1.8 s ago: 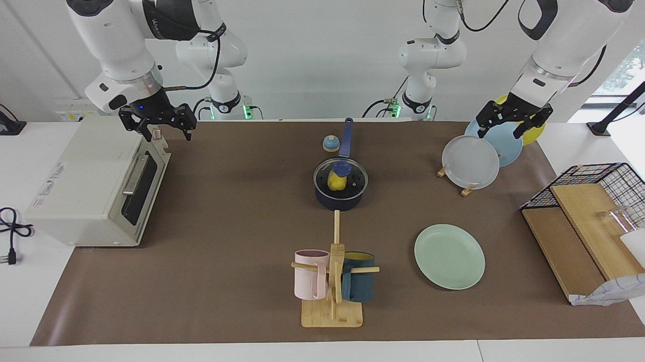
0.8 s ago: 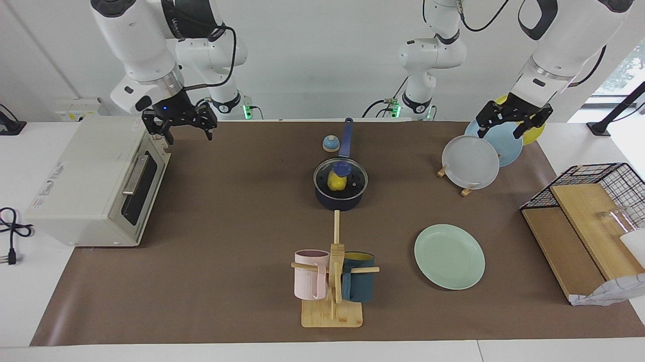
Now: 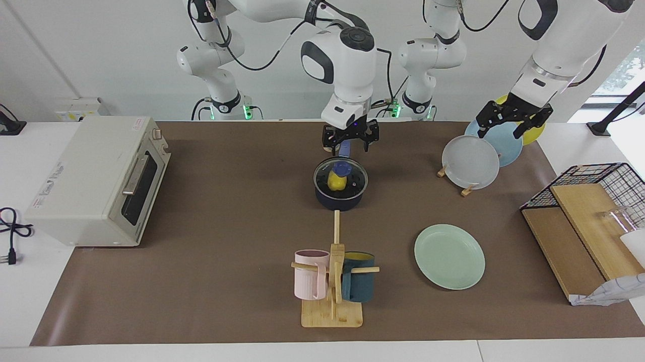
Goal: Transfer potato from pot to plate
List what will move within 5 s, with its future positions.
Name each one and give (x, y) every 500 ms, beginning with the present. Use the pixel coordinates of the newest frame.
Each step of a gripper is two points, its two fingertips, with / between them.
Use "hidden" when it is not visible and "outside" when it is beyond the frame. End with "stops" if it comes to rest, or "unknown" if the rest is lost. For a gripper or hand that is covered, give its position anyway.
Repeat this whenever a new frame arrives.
glass lid with blue knob: (341, 178) (341, 178) (341, 178) (343, 178) (344, 178) (345, 177) (340, 179) (308, 193) (251, 212) (228, 217) (222, 216)
robot's left gripper: (483, 135)/(516, 135) (483, 135)/(516, 135) (483, 135)/(516, 135) (483, 135)/(516, 135) (483, 135)/(516, 135) (481, 135)/(515, 135) (482, 135)/(515, 135) (481, 135)/(514, 135) (457, 139)/(489, 137) (406, 136)/(437, 135) (360, 150)/(387, 148)
robot's right gripper: (334, 154)/(364, 150) (336, 171)/(364, 165) (335, 175)/(361, 169) (336, 177)/(354, 172) (334, 179)/(355, 172) (336, 179)/(352, 174) (336, 179)/(351, 174) (296, 197)/(312, 191) (237, 218)/(254, 211) (218, 225)/(230, 220) (212, 219)/(238, 211)

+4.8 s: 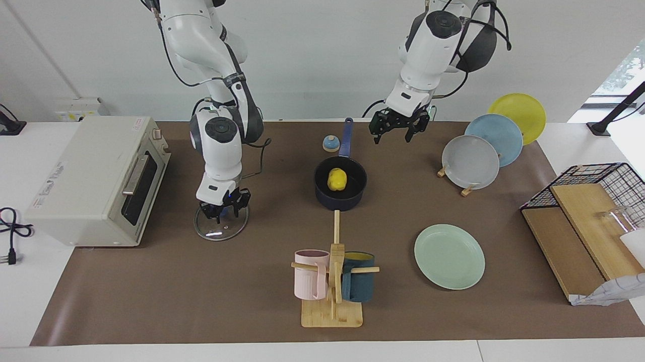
yellow potato: (338, 180) (338, 180) (338, 180) (338, 180) (338, 180) (342, 179) (355, 177) (391, 183) (444, 210) (451, 244) (451, 252)
robot's left gripper: (378, 142)/(407, 140) (342, 168)/(368, 164) (334, 179)/(358, 174) (328, 181)/(352, 175) (326, 182)/(349, 176) (329, 182)/(345, 178) (335, 180)/(352, 175) (388, 180)/(407, 175) (439, 206)/(458, 203) (445, 243)/(464, 239) (443, 250)/(463, 247)
robot's right gripper: (219, 222)/(234, 217) (202, 197)/(234, 190) (167, 141)/(204, 139) (155, 143)/(190, 141) stops

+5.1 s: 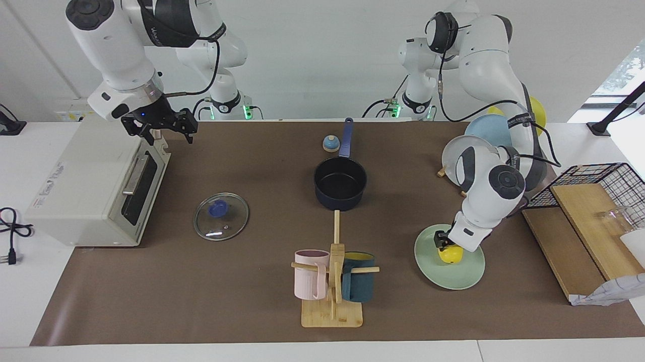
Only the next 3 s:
robot's left gripper: (443, 250)/(463, 247) (445, 246)/(475, 242) (474, 194)/(506, 188) (486, 142)/(519, 136) (477, 147)/(508, 141) (483, 150)/(515, 145) (478, 153)/(509, 148)

